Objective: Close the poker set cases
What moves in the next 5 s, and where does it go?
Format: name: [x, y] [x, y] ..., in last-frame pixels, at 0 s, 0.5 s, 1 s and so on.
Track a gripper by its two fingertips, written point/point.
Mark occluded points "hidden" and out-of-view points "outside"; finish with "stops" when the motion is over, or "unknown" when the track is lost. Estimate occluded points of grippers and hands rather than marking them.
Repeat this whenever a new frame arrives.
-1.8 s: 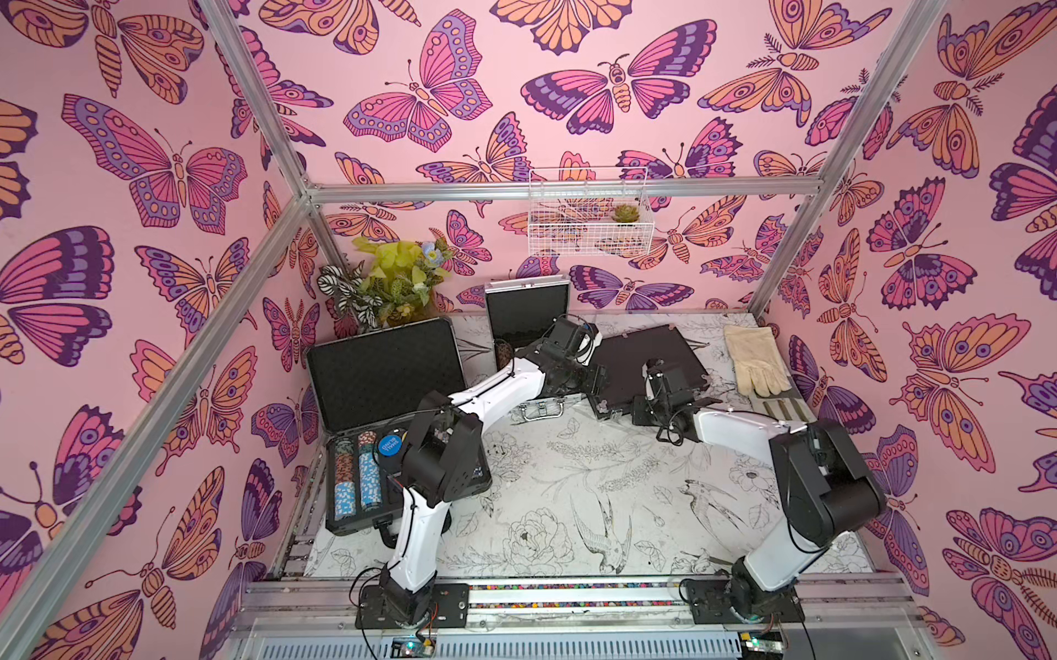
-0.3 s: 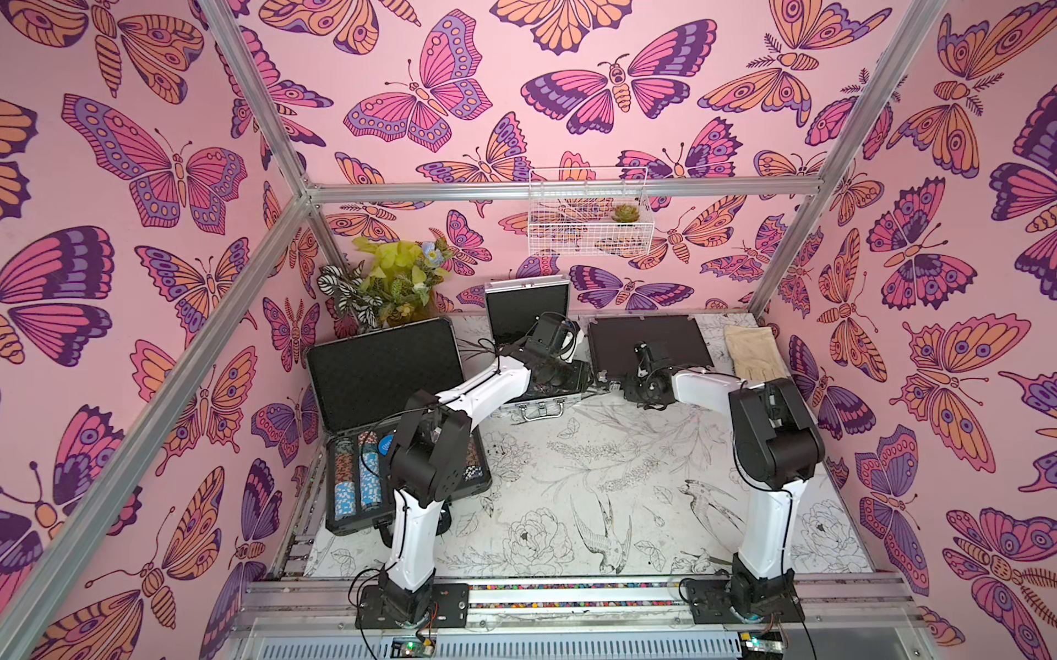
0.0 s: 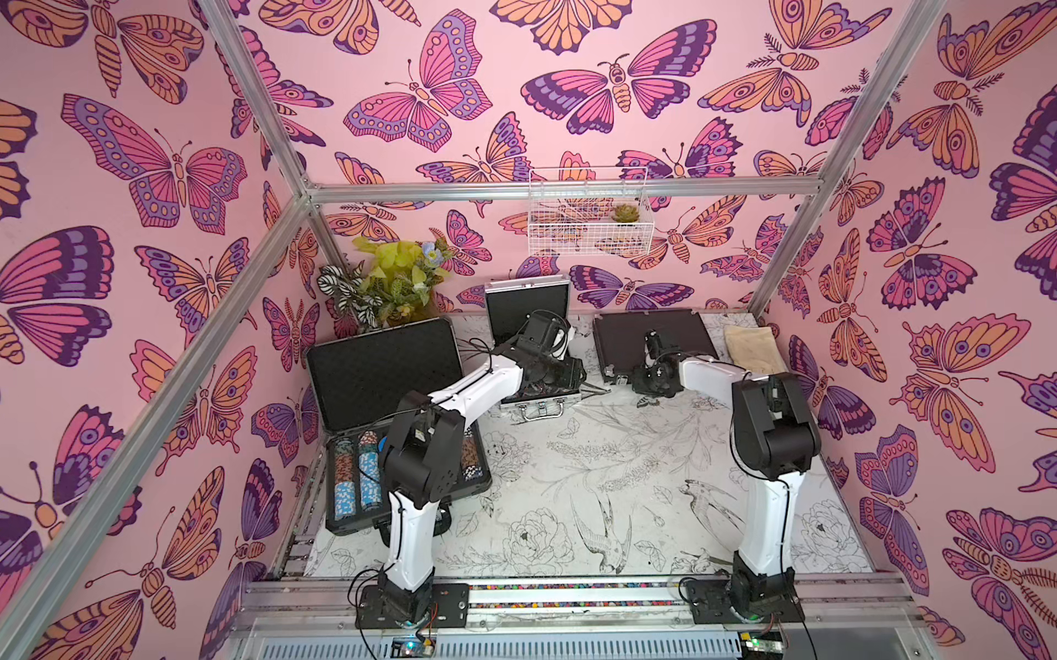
small silver poker case: [533, 345] [533, 345] [533, 345] [533, 345] [533, 345] [533, 345] [538, 353] [551, 366] [557, 372] stops
robot's left gripper: [567, 375]/[587, 377] [552, 388]/[575, 389] [527, 395]/[552, 392] [510, 396]/[537, 390] [508, 396]/[536, 390] [508, 395]/[535, 389] [506, 391]/[533, 385] [487, 381]/[514, 373] [472, 356]/[497, 345] [481, 339]/[501, 328] [489, 331]/[505, 318]
robot's right gripper: [638, 386]/[645, 387] [638, 382]/[653, 385] [626, 398]/[644, 400] [563, 409]/[580, 409] [555, 408]/[568, 408] [558, 410]/[562, 410] [565, 417]/[569, 416] [584, 436]/[589, 436] [587, 442]/[599, 442] [588, 428]/[606, 429] [563, 386]/[579, 391]

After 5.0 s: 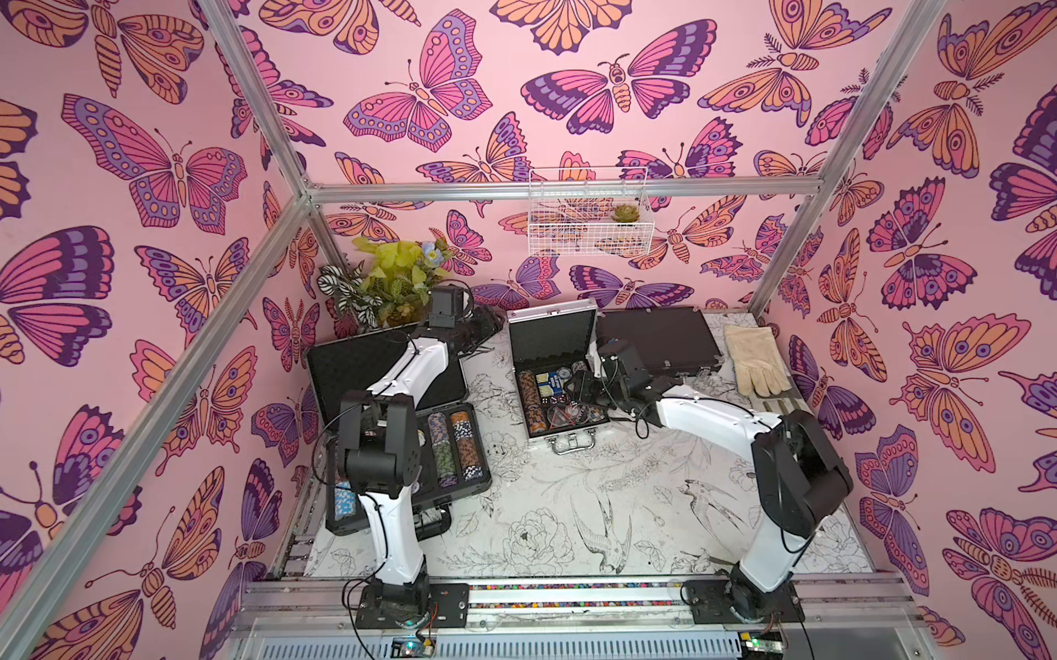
small silver poker case: [557, 373] [558, 378] [561, 386] [563, 395] stops
robot's left gripper: [489, 331]/[505, 318] [500, 329]/[514, 317] [500, 335]/[515, 323] [501, 343]/[516, 331] [509, 349]/[525, 338] [532, 366]/[550, 358] [550, 398]/[570, 395] [542, 408]/[563, 406] stops
robot's right gripper: [563, 386]/[579, 391] [563, 381]/[575, 388] [564, 367]/[574, 376] [577, 379]/[586, 390] [596, 389]/[603, 401] [612, 406]/[621, 418] [621, 427]/[632, 439] [584, 418]/[596, 426] [565, 420]/[578, 425] [570, 439]/[584, 444] [565, 438]/[579, 442]

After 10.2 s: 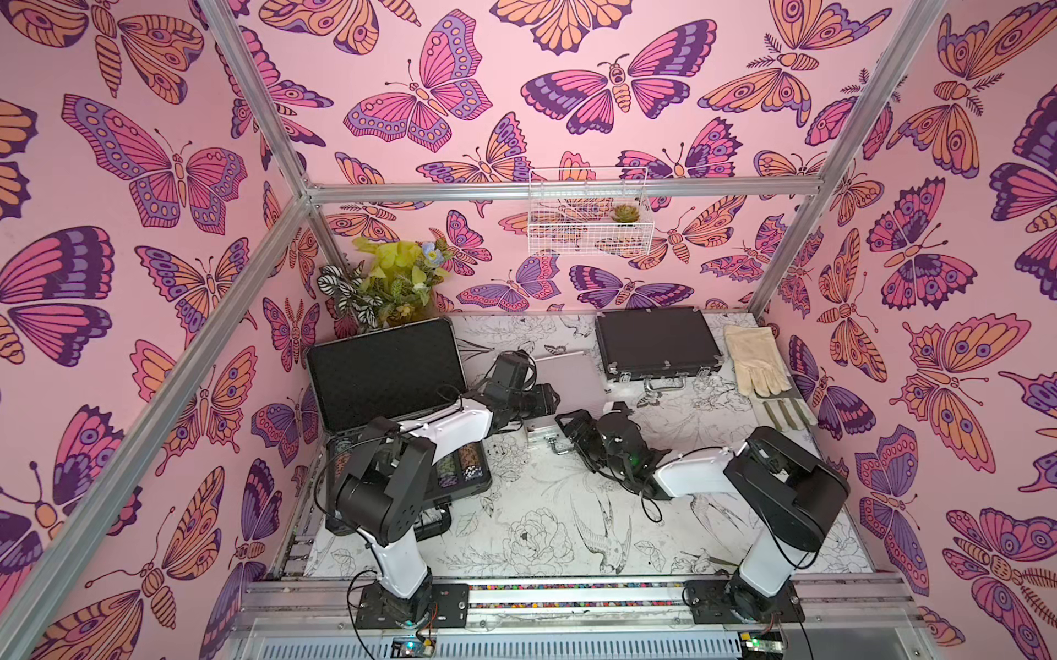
small silver poker case: [563, 396] [563, 396] [561, 394] [556, 389] [555, 389] [553, 389] [553, 389] [553, 389] [553, 388] [552, 385] [551, 368]
robot's left gripper: [540, 405]/[559, 400] [540, 406]/[559, 401] [539, 406]/[557, 401] [535, 409]/[552, 404] [532, 421]/[558, 418] [522, 472]/[549, 468] [532, 446]/[553, 439] [537, 440]/[553, 434] [543, 438]/[553, 436] [544, 439]/[550, 438] [535, 412]/[541, 411]
robot's right gripper: [557, 418]/[574, 444] [555, 416]/[572, 442] [558, 411]/[573, 438] [563, 403]/[568, 430] [576, 400]/[601, 421] [632, 400]/[668, 418] [632, 408]/[670, 422] stops

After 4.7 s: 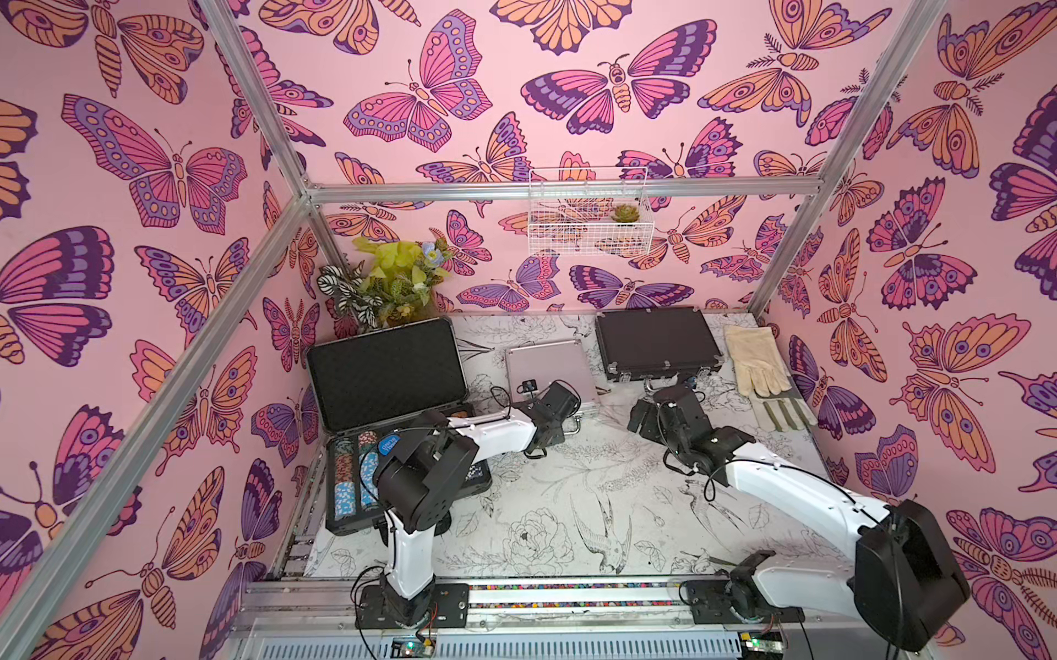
small silver poker case: [550, 381] [552, 360] [553, 342] stops
robot's left gripper: [538, 432]/[544, 431] [536, 401]/[542, 400] [543, 384]/[551, 383] [535, 384]/[553, 382] [519, 407]/[542, 406] [479, 412]/[503, 407] [453, 371]/[475, 364] [421, 364]/[438, 348] [395, 356]/[406, 337] [377, 347]/[383, 329] [375, 342]/[379, 329]
robot's right gripper: [633, 411]/[671, 425] [633, 411]/[670, 424] [634, 411]/[672, 425] [637, 412]/[675, 425] [644, 413]/[682, 427] [631, 418]/[665, 429] [628, 416]/[656, 425] [624, 417]/[651, 425] [587, 416]/[614, 420] [574, 422]/[600, 424] [573, 422]/[599, 424]

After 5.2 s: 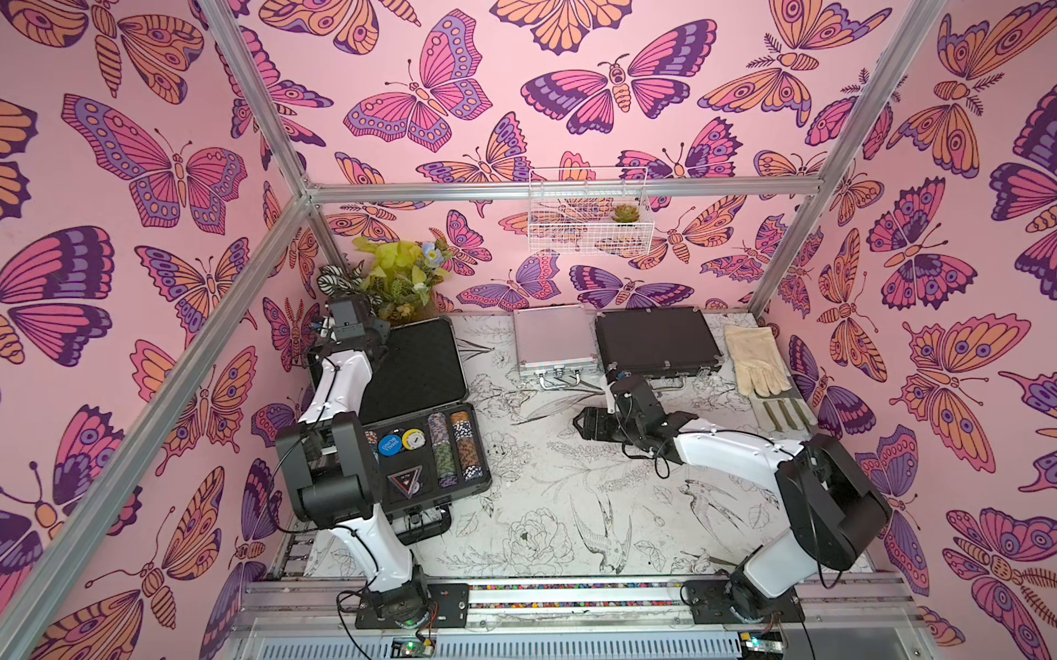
potted leafy plant: [386, 287] [386, 287] [386, 287] [386, 287] [386, 287] [386, 287] [386, 287] [378, 301] [378, 318] [381, 325] [383, 325]
robot's left gripper: [376, 339]/[379, 328] [382, 334]/[383, 330] [382, 337]/[383, 334] [389, 346]/[395, 324] [388, 338]/[392, 318] [389, 335]/[392, 322] [390, 332]/[391, 325] [387, 337]/[388, 330] [387, 360]/[388, 354] [392, 377]/[393, 365] [392, 379]/[396, 355]

